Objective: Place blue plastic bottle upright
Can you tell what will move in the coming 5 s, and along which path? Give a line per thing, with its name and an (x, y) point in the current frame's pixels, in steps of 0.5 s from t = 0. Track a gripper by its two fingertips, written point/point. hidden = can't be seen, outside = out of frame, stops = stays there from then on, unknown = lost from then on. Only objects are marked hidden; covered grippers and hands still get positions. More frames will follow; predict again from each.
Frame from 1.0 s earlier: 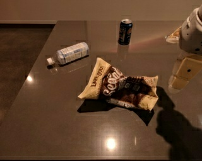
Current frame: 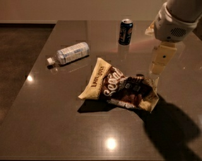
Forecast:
clear plastic bottle with blue label: (69, 54) (69, 54) (69, 54) (69, 54) (69, 54) (69, 54) (69, 54) (70, 53) (70, 51) (64, 45) (60, 40)
robot gripper: (154, 76)/(146, 33) (131, 63)/(122, 25) (111, 54)/(100, 20) (95, 56)/(82, 24) (81, 61)/(66, 32) (76, 64)/(59, 38) (70, 67)/(52, 44) (69, 64)/(60, 50) (67, 61)/(62, 49) (61, 53)/(57, 41) (55, 48)/(53, 35)

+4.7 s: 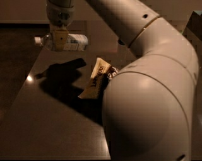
clear plastic bottle with blue label: (62, 42) (59, 39) (56, 36) (58, 34) (61, 30) (63, 31) (65, 33) (67, 35) (70, 37) (73, 39) (74, 41)
robot gripper: (59, 51)/(56, 38) (53, 46)/(51, 33) (47, 42)/(47, 29) (48, 37)/(49, 26) (49, 31)/(52, 21) (52, 30)/(56, 21) (55, 31)/(59, 22) (58, 33)/(62, 24) (62, 36)/(65, 26) (65, 38)/(69, 28) (67, 40)/(71, 30)

